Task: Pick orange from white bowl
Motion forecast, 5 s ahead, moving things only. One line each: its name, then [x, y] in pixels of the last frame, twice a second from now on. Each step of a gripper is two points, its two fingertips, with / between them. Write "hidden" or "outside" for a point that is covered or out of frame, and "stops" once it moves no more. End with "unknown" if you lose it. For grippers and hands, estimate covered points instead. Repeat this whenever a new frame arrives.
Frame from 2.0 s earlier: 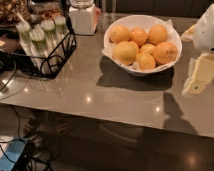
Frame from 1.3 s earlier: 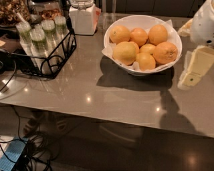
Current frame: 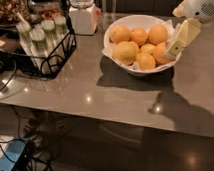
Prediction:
robot gripper with pale yellow fingers: [168, 57]/[174, 13] [164, 54]/[172, 14] [161, 51]/[168, 19] [159, 50]/[165, 24] [160, 52]/[166, 27] [160, 53]/[167, 30] [162, 54]/[169, 33] [158, 58]/[166, 37] [156, 58]/[165, 38] [157, 58]/[165, 38] [161, 56]/[168, 36]

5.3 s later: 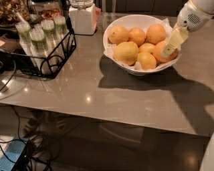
large orange: [165, 51] [165, 51] [165, 51] [165, 51] [165, 51] [165, 51] [166, 51] [165, 50] [165, 46] [170, 41] [186, 32]
robot gripper with pale yellow fingers: [164, 55]/[171, 35] [163, 56]/[170, 36] [162, 57]/[169, 36] [160, 59]/[168, 39] [160, 60]/[168, 41] [159, 60]/[167, 42] [158, 59]/[167, 43] [157, 58]/[166, 43] [157, 54]/[166, 38] [161, 50]/[170, 33] [176, 42]/[183, 25]

